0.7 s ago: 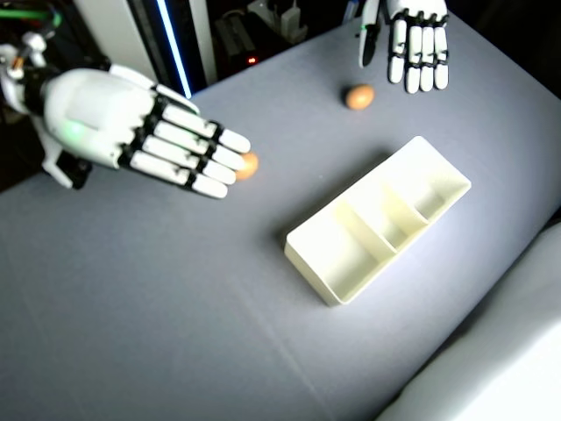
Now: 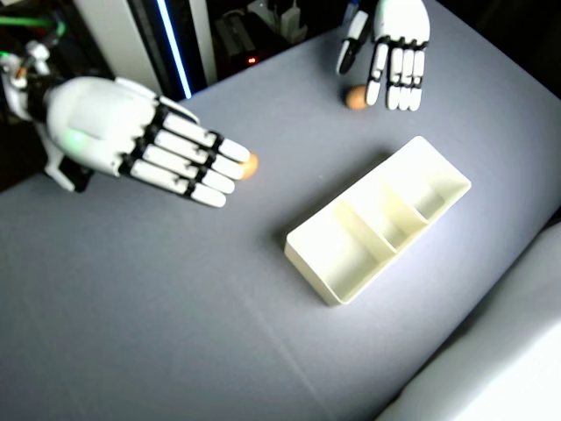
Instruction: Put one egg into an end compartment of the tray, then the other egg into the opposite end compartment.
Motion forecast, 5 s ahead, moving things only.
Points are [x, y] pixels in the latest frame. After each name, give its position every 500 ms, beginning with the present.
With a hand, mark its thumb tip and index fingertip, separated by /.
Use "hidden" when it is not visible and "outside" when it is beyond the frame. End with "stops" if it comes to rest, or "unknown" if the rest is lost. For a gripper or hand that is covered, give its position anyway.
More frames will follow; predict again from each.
brown egg: [359, 96] [380, 105] [402, 113] [424, 122] [413, 175] [402, 190] [395, 182] [395, 182] [394, 177] stops
left robot hand: [198, 121]/[248, 157] [199, 122]/[248, 158] [200, 123]/[247, 160] [201, 125]/[247, 161] [200, 121]/[250, 156] [209, 132]/[259, 160] [223, 151]/[269, 167] [242, 160]/[273, 167] [291, 171]/[321, 176] [338, 199]/[380, 211] [329, 181]/[407, 224]
right robot hand: [340, 72]/[370, 103] [366, 88]/[392, 116] [391, 103]/[414, 128] [416, 119]/[436, 140] [403, 130]/[457, 158] [397, 109]/[456, 128] [397, 75]/[442, 80] [391, 78]/[434, 90] [379, 75]/[417, 95] [376, 74]/[415, 93] [373, 68]/[420, 86]

